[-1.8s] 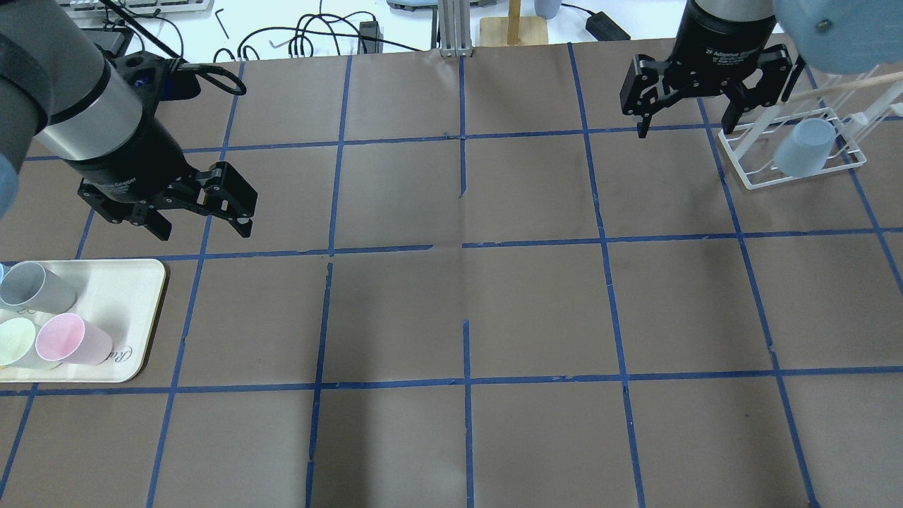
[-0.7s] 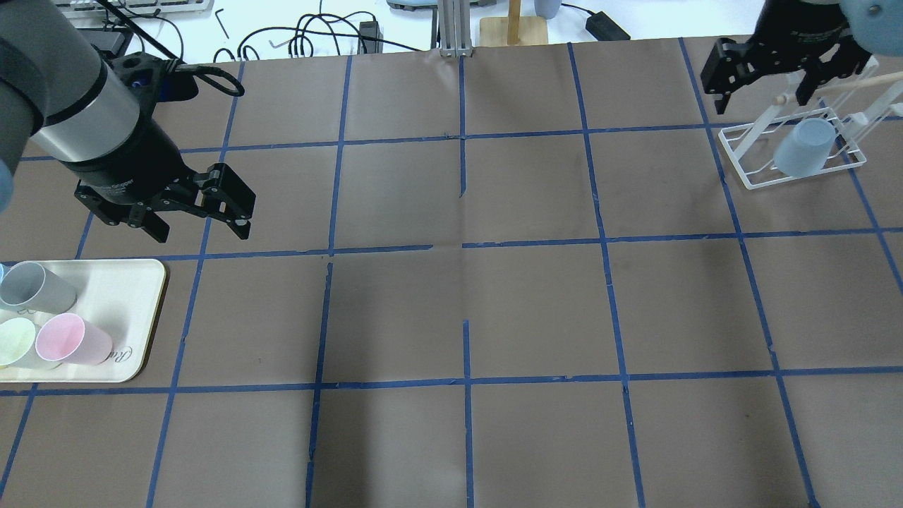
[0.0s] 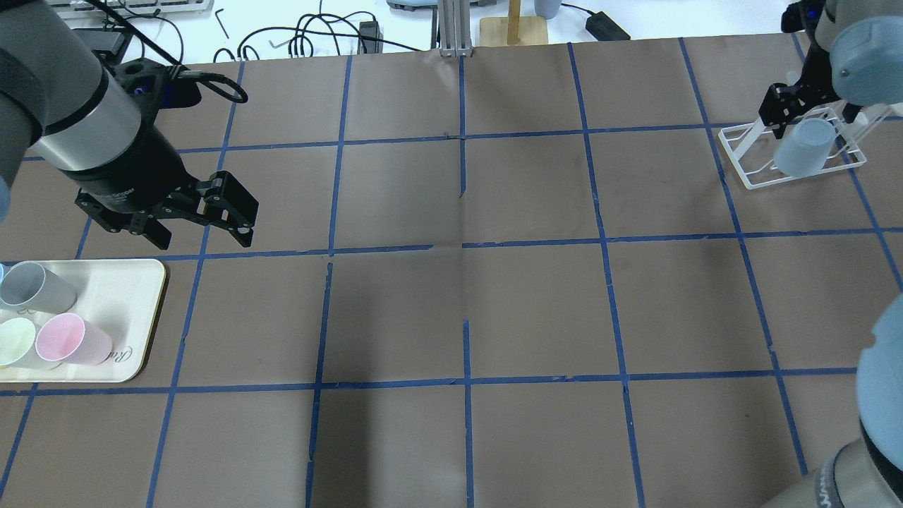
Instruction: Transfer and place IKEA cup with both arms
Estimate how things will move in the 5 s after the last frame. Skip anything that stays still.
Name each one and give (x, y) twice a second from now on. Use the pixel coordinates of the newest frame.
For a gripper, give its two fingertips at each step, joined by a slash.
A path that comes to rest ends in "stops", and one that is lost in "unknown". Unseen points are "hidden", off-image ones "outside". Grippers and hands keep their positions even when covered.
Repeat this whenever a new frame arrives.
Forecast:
light blue cup: (804, 148) (800, 151) (803, 150) (806, 150) (806, 150) (806, 150) (806, 148) (811, 139) (815, 131) (797, 118) (738, 109)
robot's left gripper: (176, 245)/(250, 242) (179, 246)/(253, 243) (181, 246)/(254, 243) (185, 246)/(258, 242) (249, 241)/(313, 227) (341, 206)/(389, 169) (403, 151)/(422, 87) (430, 130)/(422, 59) (437, 132)/(429, 62) (439, 130)/(431, 58) (442, 114)/(429, 38)
robot's right gripper: (777, 138)/(839, 122) (776, 143)/(833, 121) (783, 140)/(840, 115) (784, 149)/(839, 127) (783, 161)/(838, 140) (785, 156)/(841, 134) (788, 152)/(837, 132) (792, 145)/(832, 129) (799, 127)/(840, 111) (813, 105)/(859, 87) (723, 105)/(760, 102)

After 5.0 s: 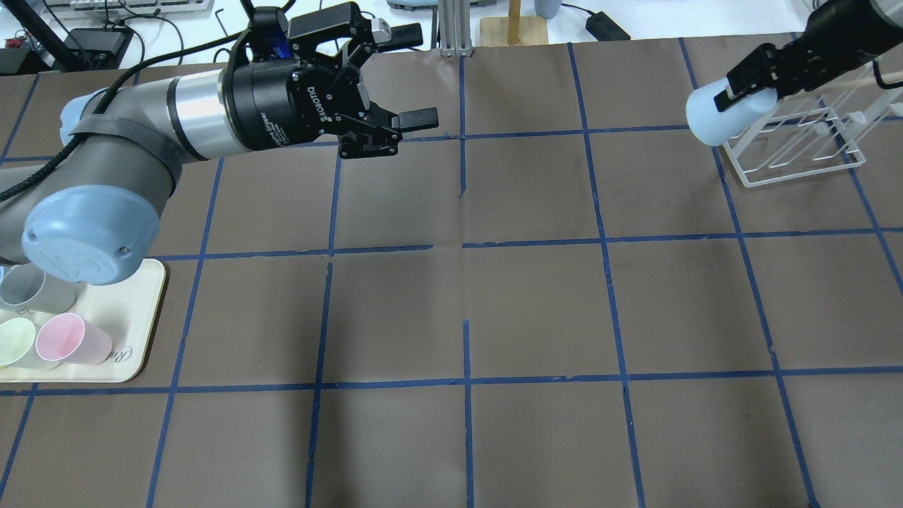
light blue cup: (729, 109) (646, 86) (563, 63) (511, 65) (472, 75) (469, 94) (450, 112) (455, 110) (441, 108) (425, 103) (401, 92)
robot's left gripper: (443, 113)/(429, 38) (451, 101)/(430, 22) (450, 95)/(428, 21) (449, 89)/(425, 18) (449, 88)/(425, 18) (448, 87)/(424, 17) (462, 94)/(441, 26) (487, 96)/(474, 42) (483, 90)/(470, 38) (446, 77)/(428, 22) (434, 57)/(430, 44)
robot's right gripper: (718, 103)/(754, 102) (636, 55)/(656, 77) (568, 40)/(575, 75) (518, 35)/(522, 77) (481, 56)/(488, 98) (475, 76)/(486, 115) (454, 95)/(468, 131) (447, 88)/(460, 125) (455, 81)/(470, 134) (465, 71)/(480, 125) (528, 53)/(544, 104)

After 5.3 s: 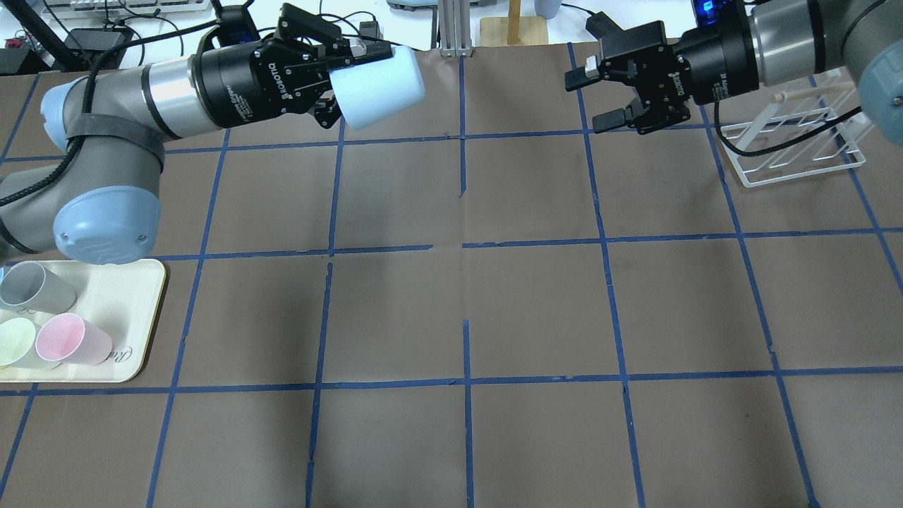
light blue cup: (377, 86) (311, 121) (231, 162) (127, 209) (79, 227) (76, 246) (75, 266) (84, 283) (93, 293) stops
robot's left gripper: (397, 55)/(397, 52) (341, 99)/(341, 97) (260, 151)/(261, 150) (140, 219)/(142, 218) (112, 233)/(114, 233) (105, 255)/(107, 255) (105, 270)/(107, 271) (111, 287)/(112, 287) (98, 289)/(120, 292) (58, 263)/(105, 268) (70, 208)/(125, 208)
robot's right gripper: (565, 84)/(590, 123) (652, 143)/(701, 154) (640, 141)/(703, 139) (626, 120)/(694, 118) (631, 117)/(702, 121) (611, 128)/(682, 133) (601, 133)/(672, 136) (601, 133)/(672, 136) (602, 130)/(674, 133) stops

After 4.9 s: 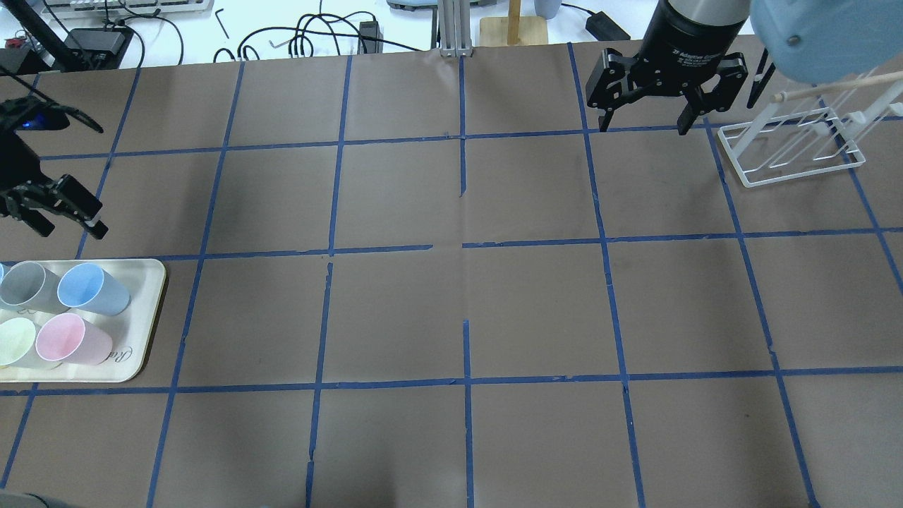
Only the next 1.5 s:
robot's left gripper: (59, 221)/(112, 222) (138, 185)/(202, 182) (208, 205)/(277, 200) (215, 236)/(286, 234)

